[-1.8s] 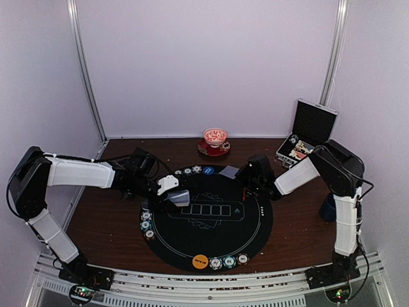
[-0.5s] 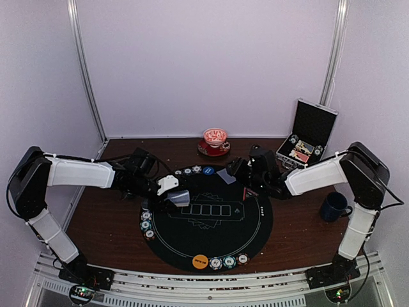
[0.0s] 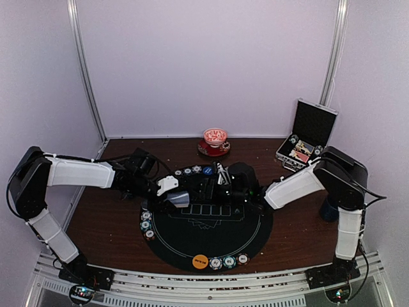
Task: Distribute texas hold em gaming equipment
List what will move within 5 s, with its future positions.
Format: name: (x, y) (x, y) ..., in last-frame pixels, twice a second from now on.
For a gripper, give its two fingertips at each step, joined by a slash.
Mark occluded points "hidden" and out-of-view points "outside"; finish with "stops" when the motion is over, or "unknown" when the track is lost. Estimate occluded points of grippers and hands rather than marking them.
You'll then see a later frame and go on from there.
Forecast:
blue-backed card deck: (177, 199) (176, 198) (176, 198) (175, 199) (175, 200) (174, 202) (174, 203) (174, 204) (174, 204) (174, 205) (186, 198)
robot's left gripper: (176, 198)/(177, 210) (176, 197)/(177, 209) (176, 196)/(177, 209) (176, 196)/(177, 210) (176, 191)/(177, 214) (177, 196)/(176, 218) (177, 202)/(176, 217) (177, 202)/(176, 218) (179, 202)/(177, 219) (178, 204)/(177, 219) (172, 181)/(171, 205)
robot's right gripper: (190, 188)/(200, 193) (182, 190)/(192, 195) (178, 195)/(186, 201) (178, 196)/(180, 198) (177, 195)/(178, 196) (178, 196)/(179, 197) (177, 198)/(178, 199) (176, 199)/(177, 200) (175, 198)/(176, 199) (175, 199)/(176, 201) (188, 193)/(189, 194)

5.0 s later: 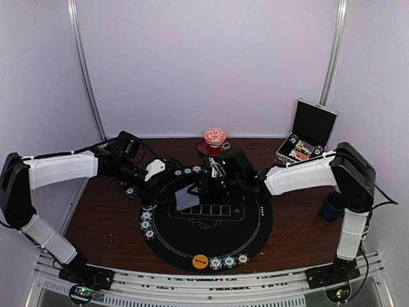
blue-backed card deck: (187, 198) (197, 204) (207, 210) (205, 208) (199, 203) (190, 199) (178, 195) (176, 198) (175, 200) (175, 201) (174, 204)
robot's left gripper: (171, 179)/(170, 203) (169, 179)/(169, 202) (169, 178)/(170, 201) (169, 178)/(170, 201) (170, 179)/(171, 202) (176, 184)/(176, 208) (180, 186)/(179, 210) (180, 190)/(180, 212) (181, 194)/(180, 214) (179, 197)/(178, 213) (179, 201)/(178, 216)
robot's right gripper: (189, 192)/(190, 193) (206, 197)/(208, 197) (206, 203)/(209, 202) (207, 210)/(210, 208) (203, 208)/(205, 208) (189, 199)/(191, 199) (177, 191)/(178, 192) (173, 196)/(174, 198) (171, 198)/(172, 199) (170, 201)/(172, 203) (169, 202)/(174, 206)

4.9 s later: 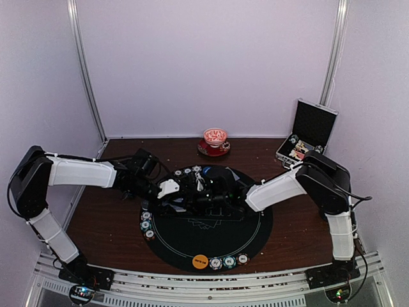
robot's left gripper: (180, 200)/(178, 215) (177, 203)/(176, 218) (175, 203)/(174, 217) (175, 204)/(174, 217) stops
robot's right gripper: (169, 202)/(174, 206) (172, 204)/(176, 207) (176, 203)/(180, 205) (182, 203)/(185, 205) (184, 205)/(184, 205) (182, 203)/(184, 205) (181, 204)/(181, 204) (192, 201)/(192, 201) (186, 198)/(191, 202) (180, 205)/(183, 207) (180, 206)/(180, 206)

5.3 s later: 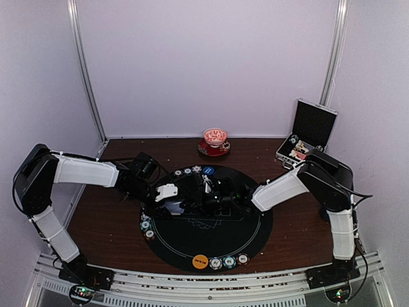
blue-backed card deck: (172, 207) (171, 207) (169, 206) (168, 201) stops
blue-backed playing card: (174, 205) (190, 202) (202, 204) (190, 223) (180, 249) (179, 255) stops
robot's left gripper: (173, 205)/(172, 218) (173, 205)/(172, 218) (171, 204)/(171, 216) (168, 199)/(168, 212) stops
robot's right gripper: (180, 206)/(180, 206) (196, 199)/(196, 199) (210, 204)/(210, 204) (196, 220)/(196, 220) (186, 244)/(186, 244) (185, 248)/(186, 248) (185, 244)/(191, 241) (190, 209)/(201, 207) (179, 202)/(190, 205) (168, 193)/(177, 198) (168, 197)/(176, 202)

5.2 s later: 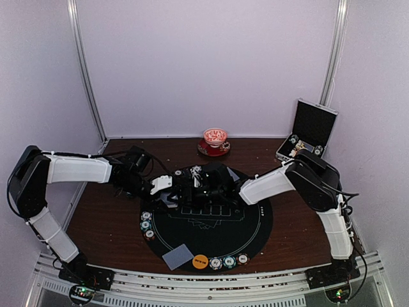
blue-backed card deck: (168, 199) (168, 199) (168, 199) (166, 198) (160, 196) (153, 194) (151, 194) (155, 195) (160, 196) (166, 197) (167, 199)
blue-backed playing card: (169, 198) (172, 197) (175, 197) (181, 195) (172, 192) (164, 189) (160, 188) hidden hidden hidden hidden
robot's left gripper: (169, 198)/(169, 211) (168, 198)/(168, 210) (168, 198)/(168, 210) (168, 198)/(168, 210) (166, 195)/(166, 207) (153, 192)/(154, 205) (153, 191)/(153, 204) (153, 191)/(154, 204) (153, 193)/(154, 206) (165, 194)/(165, 206) (169, 197)/(169, 210)
robot's right gripper: (170, 198)/(176, 202) (175, 197)/(180, 199) (180, 195)/(180, 195) (195, 188)/(195, 188) (197, 175)/(197, 175) (173, 185)/(173, 185) (166, 185)/(166, 185) (163, 182)/(169, 188) (172, 178)/(182, 184) (186, 188)/(197, 193) (176, 193)/(185, 197)

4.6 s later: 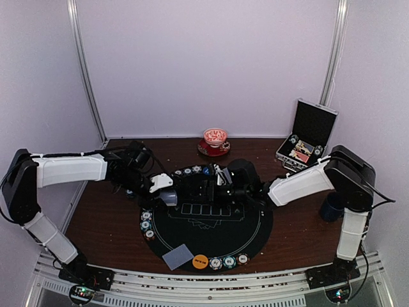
blue-backed playing card: hidden hidden hidden (169, 200) (172, 199) (176, 200) (200, 183) (222, 169) (228, 170) stops
robot's right gripper: (187, 195)/(197, 199) (172, 194)/(182, 198) (167, 195)/(176, 200) (168, 200)/(176, 203) (175, 197)/(180, 199) (181, 198)/(181, 198) (199, 189)/(199, 189) (231, 166)/(231, 166) (234, 171)/(234, 171) (233, 169)/(233, 169) (230, 170)/(234, 174)

